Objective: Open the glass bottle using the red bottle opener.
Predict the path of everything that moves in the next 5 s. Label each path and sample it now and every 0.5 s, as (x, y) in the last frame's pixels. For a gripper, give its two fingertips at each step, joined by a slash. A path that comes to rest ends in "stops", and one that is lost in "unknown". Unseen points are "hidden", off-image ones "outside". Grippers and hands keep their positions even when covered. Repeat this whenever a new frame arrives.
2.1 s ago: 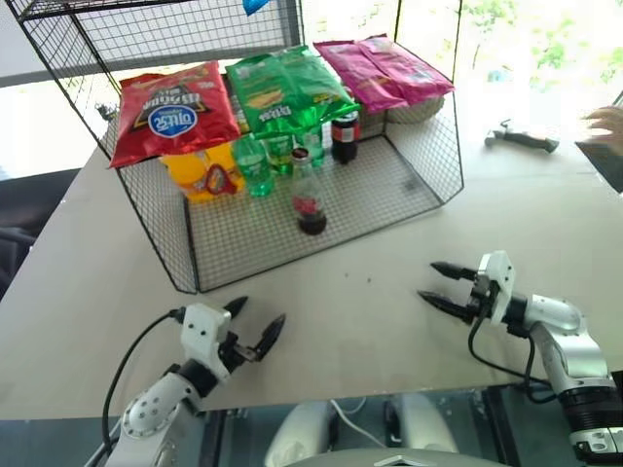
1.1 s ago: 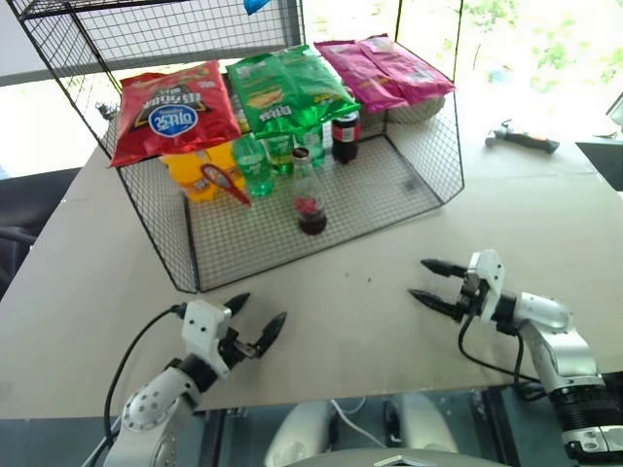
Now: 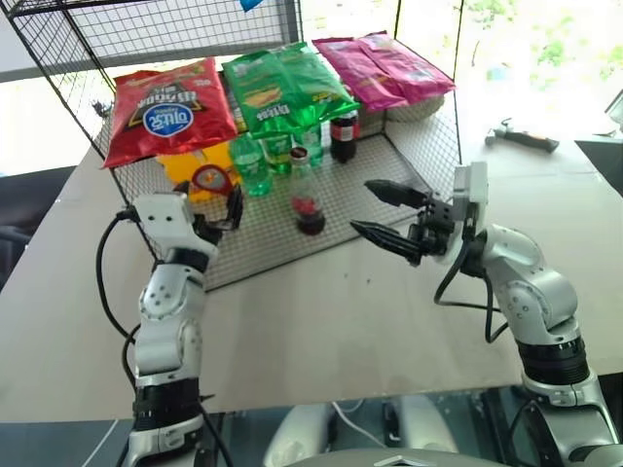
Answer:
red bottle opener: (216, 181) (217, 185) (215, 190) (209, 186) (226, 185) (282, 212) (304, 208) (307, 211) (323, 205) (403, 171) (435, 155)
left gripper: (187, 181)/(237, 184) (192, 172)/(235, 176) (197, 168)/(232, 173) (190, 162)/(228, 166) (202, 164)/(239, 166) (265, 191)/(294, 193) (290, 187)/(316, 189) (292, 191)/(320, 194) (292, 192)/(329, 200) (273, 171)/(319, 186) (274, 160)/(320, 178)
right gripper: (364, 183)/(349, 223) (365, 183)/(350, 223) (366, 184)/(350, 224) (362, 189)/(348, 229) (362, 189)/(348, 229) (342, 220)/(325, 255) (326, 223)/(309, 249) (320, 230)/(316, 238) (335, 223)/(331, 230) (411, 189)/(405, 195) (442, 174)/(435, 179)

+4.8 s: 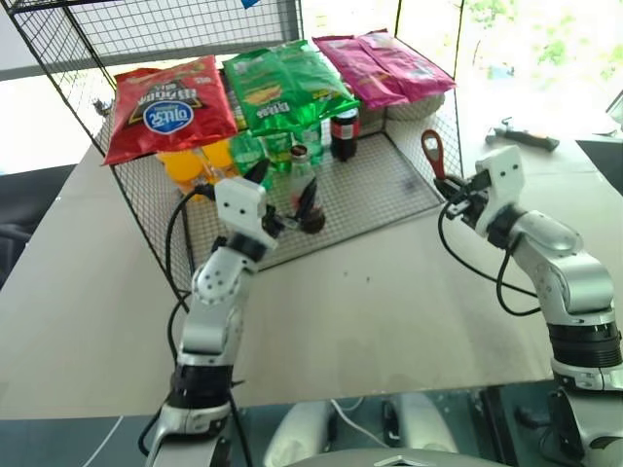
red bottle opener: (434, 158) (436, 152) (437, 148) (438, 142) (439, 139) (440, 138) (440, 137) (406, 156) (382, 172) (376, 183) (370, 194)
glass cola bottle: (308, 195) (306, 193) (307, 192) (329, 200) (354, 231) stops
red metal bottle cap: (298, 152) (298, 150) (300, 150) (322, 157) (356, 189) (357, 193) (357, 197) (360, 199) (362, 200) (360, 197) (359, 195)
left gripper: (269, 159)/(315, 176) (281, 163)/(326, 180) (290, 167)/(331, 183) (316, 179)/(357, 191) (348, 203)/(385, 229) (350, 198)/(388, 228) (352, 194)/(391, 228) (355, 198)/(385, 220) (357, 198)/(383, 214) (354, 196)/(379, 211) (351, 194)/(374, 209)
right gripper: (441, 176)/(434, 181) (443, 171)/(436, 176) (444, 167)/(437, 172) (445, 163)/(437, 168) (445, 159)/(437, 164) (445, 159)/(438, 163) (446, 159)/(438, 162) (418, 170)/(411, 177) (400, 179)/(393, 187) (393, 186)/(388, 194) (386, 193)/(382, 201)

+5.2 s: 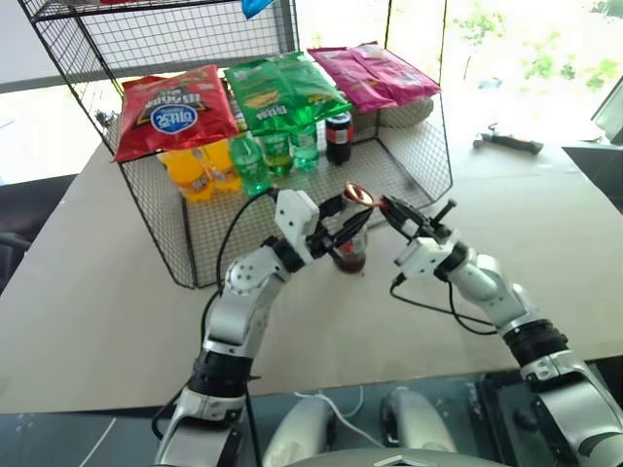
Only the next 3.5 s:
red bottle opener: (367, 198) (369, 193) (371, 190) (375, 182) (389, 160) (405, 162) (413, 200) (419, 237)
red metal bottle cap: (358, 194) (359, 191) (360, 190) (355, 210) (331, 282) (326, 295) stops
left gripper: (349, 194)/(373, 208) (350, 193)/(373, 206) (352, 193)/(376, 205) (357, 194)/(382, 205) (356, 190)/(383, 211) (351, 194)/(384, 227) (339, 212)/(371, 247) (308, 237)/(342, 269)
right gripper: (384, 196)/(380, 204) (387, 185)/(384, 196) (389, 179)/(389, 191) (395, 166)/(395, 179) (410, 151)/(406, 164) (421, 164)/(415, 174) (422, 214)/(412, 221) (442, 241)/(413, 253)

